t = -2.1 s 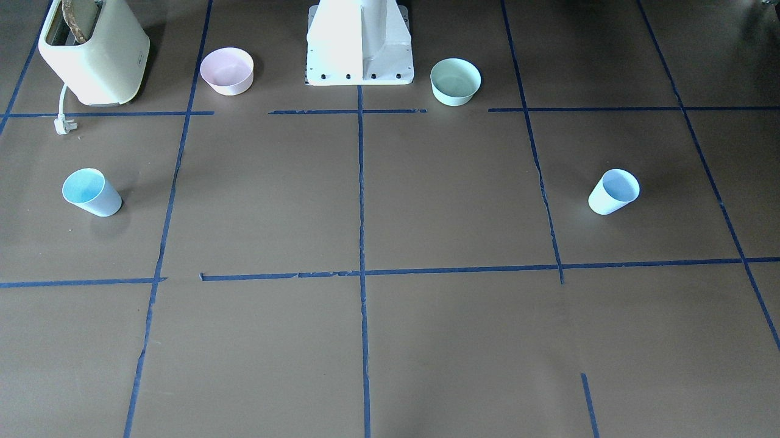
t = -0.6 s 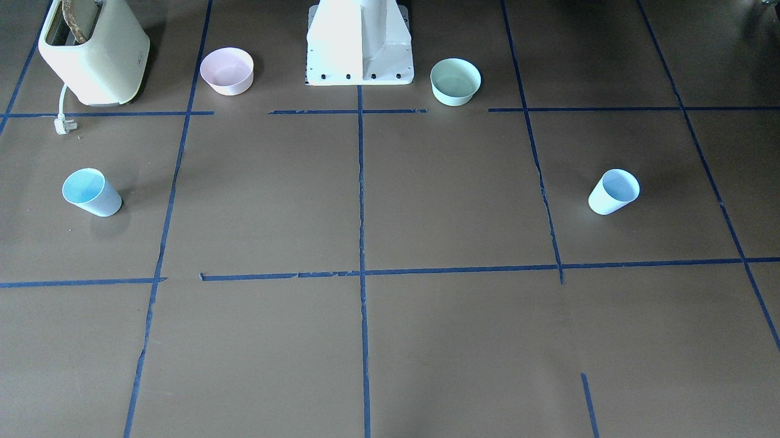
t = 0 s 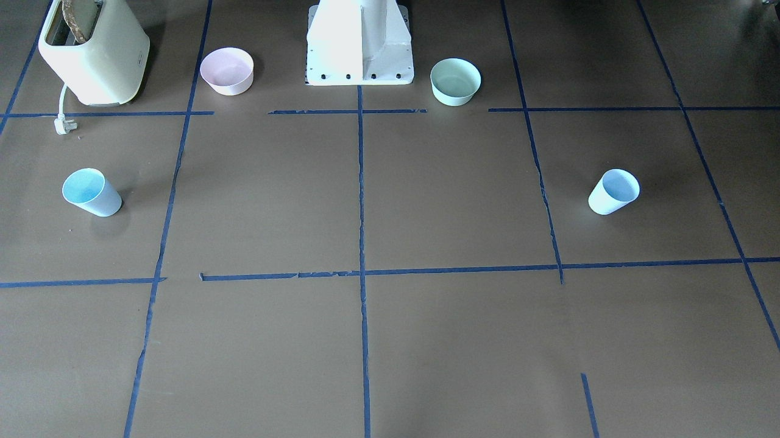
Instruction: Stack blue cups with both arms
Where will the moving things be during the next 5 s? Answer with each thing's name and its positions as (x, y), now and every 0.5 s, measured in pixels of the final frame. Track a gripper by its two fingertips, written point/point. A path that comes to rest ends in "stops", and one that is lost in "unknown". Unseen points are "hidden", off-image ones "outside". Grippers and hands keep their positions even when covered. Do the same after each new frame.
pale blue cup: (613, 192) (613, 192) (613, 192) (613, 192) (613, 192) (613, 192) (613, 192) (608, 186) (564, 183) (480, 188) (396, 192)
robot's left gripper: outside outside (772, 156)/(727, 155) (697, 176)/(657, 177) (673, 187)/(634, 188) (658, 187)/(620, 187) (641, 190)/(611, 191) (619, 191)/(618, 191) (604, 178)/(602, 178) (502, 168)/(500, 169) (403, 185)/(401, 185)

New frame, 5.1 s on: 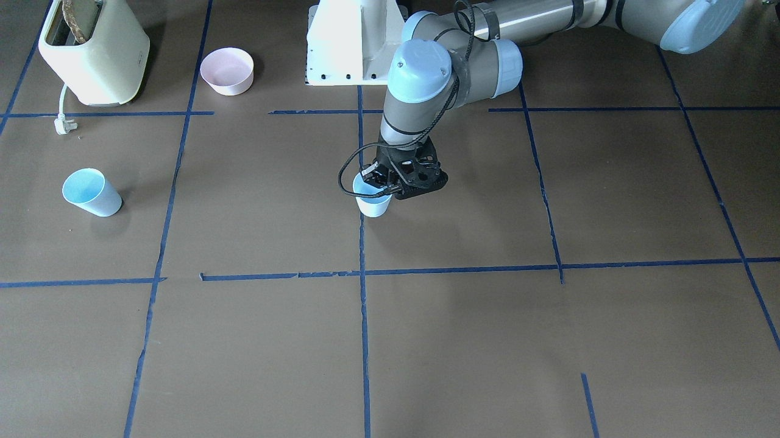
pale blue cup: (372, 193) (365, 194) (359, 195) stops
robot's left gripper: (390, 189)/(388, 190) (371, 191)/(370, 192) (378, 190)/(365, 193) (392, 180)/(353, 186) (422, 165)/(379, 172) (494, 155)/(449, 155) (554, 165)/(507, 162) (563, 165)/(515, 162) stops
robot's right gripper: outside outside outside outside outside outside (37, 184)/outside (81, 177)/(37, 179) (88, 182)/(45, 182) (86, 187)/(50, 187) (82, 194)/(78, 194)

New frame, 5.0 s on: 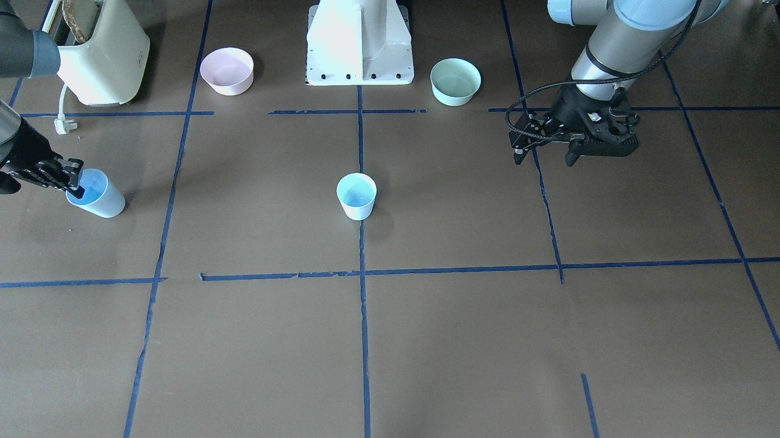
blue cup: (95, 193) (108, 185) (192, 174) (285, 164) (313, 172) (337, 181) (357, 189) stops
robot's left gripper: (563, 163)/(516, 161) (565, 163)/(519, 161) (587, 167)/(540, 166) (625, 173)/(576, 170) (640, 174)/(590, 171) (641, 174)/(592, 171) (642, 174)/(593, 171) (645, 174)/(595, 172) (702, 175)/(650, 170) outside/(772, 174) outside
robot's right gripper: (82, 194)/(78, 194) (91, 187)/(90, 187) (156, 182)/(154, 182) (268, 163)/(267, 163) (330, 166)/(328, 166) (339, 168)/(337, 168) (346, 169)/(330, 168) (356, 167)/(312, 163) (271, 179)/(220, 179) (108, 195)/(48, 202) outside

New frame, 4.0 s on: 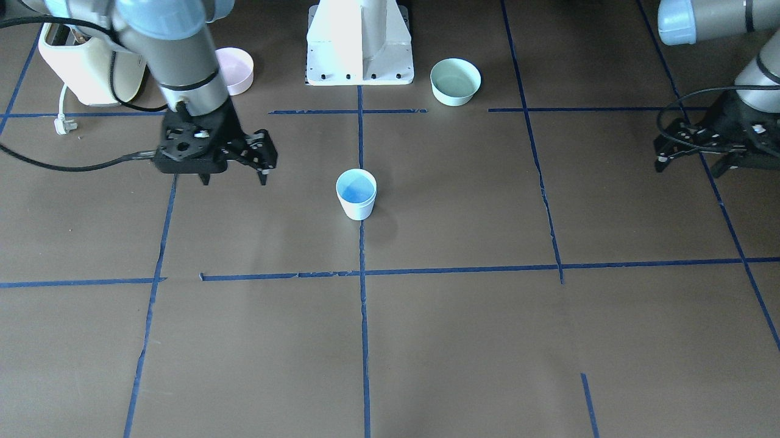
robot's left gripper: (708, 175)/(656, 169) outside/(778, 174) outside outside outside outside outside stops
robot's right gripper: (262, 181)/(210, 181) (98, 195)/(37, 202) outside outside outside outside outside outside outside outside outside

